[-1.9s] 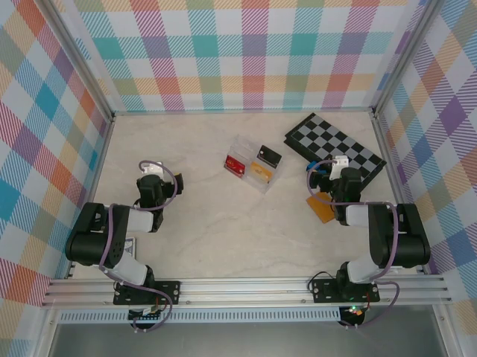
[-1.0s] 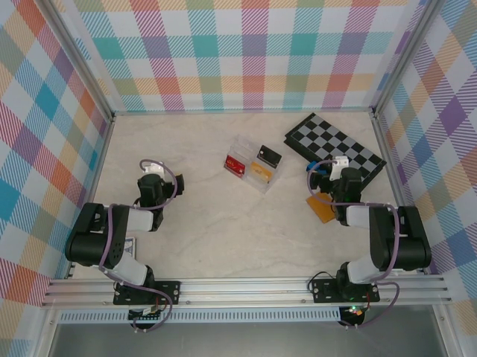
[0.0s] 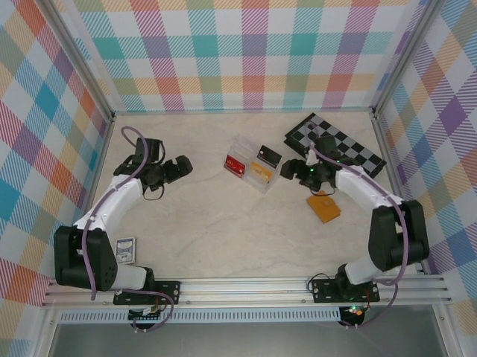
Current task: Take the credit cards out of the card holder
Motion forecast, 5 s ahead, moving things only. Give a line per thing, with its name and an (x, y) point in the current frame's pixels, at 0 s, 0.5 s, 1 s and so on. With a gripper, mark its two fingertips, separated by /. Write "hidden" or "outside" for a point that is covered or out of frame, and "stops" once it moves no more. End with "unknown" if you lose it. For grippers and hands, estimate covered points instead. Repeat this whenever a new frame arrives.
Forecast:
orange card holder wallet: (323, 207) (323, 207) (323, 207) (323, 207) (323, 207) (311, 205) (296, 207) (282, 211) (271, 213) (266, 213) (262, 213)
robot's left gripper: (165, 179)/(188, 168) (177, 186)/(200, 176) (180, 188)/(203, 178) (180, 190)/(202, 179) (181, 192)/(203, 181) (188, 193)/(210, 183) (206, 198)/(226, 187) (235, 211)/(248, 202) (242, 220)/(253, 213) (244, 219)/(252, 213) (248, 218)/(255, 212)
robot's right gripper: (283, 174)/(300, 182) (271, 171)/(282, 176) (275, 162)/(286, 165) (282, 163)/(300, 169) (315, 194)/(337, 208) (306, 197)/(325, 207) (271, 202)/(289, 211) (275, 198)/(292, 204) (267, 204)/(279, 209) (264, 205)/(275, 209) (267, 208)/(275, 211)

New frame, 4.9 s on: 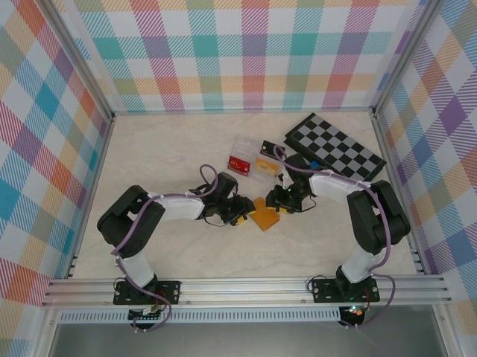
orange card holder wallet: (262, 213) (260, 213) (258, 212) (257, 211) (255, 209) (253, 210) (253, 212) (253, 212) (249, 213) (245, 214) (241, 211)
robot's left gripper: (247, 218)/(254, 212) (250, 218)/(255, 213) (253, 214)/(255, 213) (251, 212)/(252, 211) (249, 211)/(250, 210) (248, 210)/(249, 210) (247, 212)/(248, 212) (247, 212)/(248, 212) (235, 216)/(249, 210) (211, 212)/(236, 205) (190, 215)/(213, 202)
robot's right gripper: (267, 207)/(276, 210) (264, 212)/(271, 214) (263, 210)/(270, 214) (260, 203)/(271, 206) (255, 206)/(263, 208) (253, 209)/(259, 210) (256, 209)/(258, 209) (268, 208)/(270, 209) (263, 210)/(269, 211) (262, 210)/(263, 210) (242, 201)/(242, 201)

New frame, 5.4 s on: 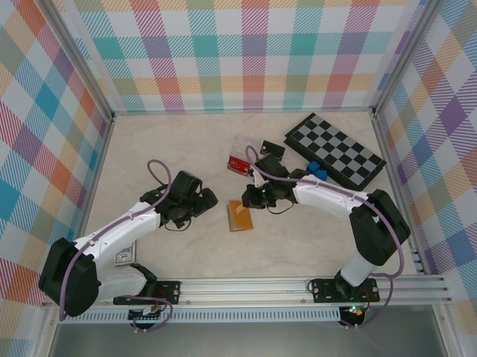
orange card holder wallet: (240, 215) (245, 212) (249, 210) (250, 210) (250, 210) (249, 210) (248, 210) (246, 210) (241, 210) stops
robot's left gripper: (189, 216)/(211, 202) (206, 214)/(226, 201) (227, 213)/(238, 207) (233, 214)/(240, 210) (234, 214)/(241, 210) (233, 216)/(242, 211) (240, 215)/(247, 211) (242, 216)/(249, 212) (248, 211)/(256, 206) (251, 210)/(256, 206) (253, 213)/(254, 212)
robot's right gripper: (244, 204)/(244, 204) (268, 201)/(268, 201) (276, 207)/(277, 207) (277, 210)/(277, 210) (276, 210)/(277, 210) (276, 210)/(276, 211) (275, 211)/(275, 211) (269, 211)/(270, 211) (263, 211)/(266, 211) (268, 201)/(276, 202) (260, 202)/(261, 202)

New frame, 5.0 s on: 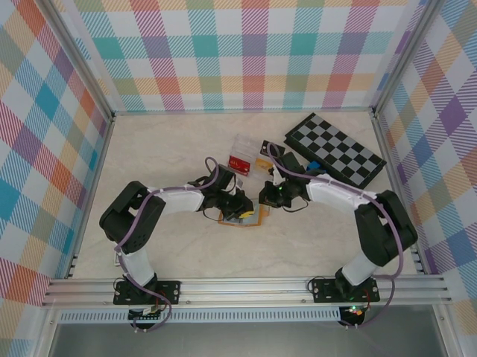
orange card holder wallet: (241, 212) (241, 213) (242, 213) (242, 213) (245, 213) (247, 213) (242, 214) (234, 215) stops
robot's left gripper: (253, 213)/(254, 212) (240, 210)/(248, 207) (223, 218)/(235, 213) (224, 217)/(237, 212) (228, 217)/(241, 212) (234, 215)/(244, 211) (238, 213)/(240, 212) (234, 215)/(242, 212) (246, 220)/(256, 216) (245, 213)/(249, 211) (219, 204)/(222, 202)
robot's right gripper: (260, 202)/(261, 203) (256, 204)/(257, 204) (257, 204)/(259, 204) (257, 205)/(259, 205) (257, 207)/(259, 207) (257, 207)/(258, 207) (258, 206)/(262, 207) (258, 196)/(266, 197) (262, 194)/(270, 196) (252, 207)/(256, 208) (236, 214)/(238, 215)

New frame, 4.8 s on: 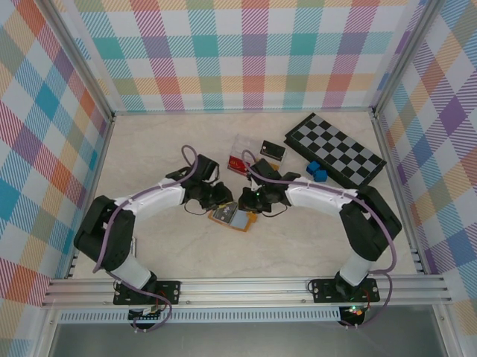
robot's left gripper: (227, 203)/(231, 201) (217, 210)/(221, 208) (220, 213)/(224, 211) (220, 211)/(224, 210) (219, 213)/(223, 212) (221, 214)/(222, 213) (221, 214)/(222, 213) (224, 210)/(225, 209) stops

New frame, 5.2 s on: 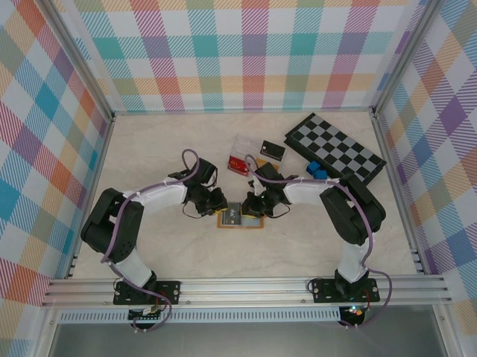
black VIP credit card: (232, 213) (232, 213) (231, 213) (231, 213) (231, 213) (233, 213) (235, 213) (240, 213) (239, 212) (240, 212) (247, 210)
robot's right gripper: (242, 215)/(243, 215) (239, 214)/(242, 215) (239, 215)/(241, 216) (240, 215)/(241, 215) (241, 215)/(241, 215) (242, 214)/(243, 215) (244, 212)/(245, 213) (246, 213)/(250, 214) (244, 214)/(248, 215) (246, 215)/(246, 215) (253, 212)/(254, 212)

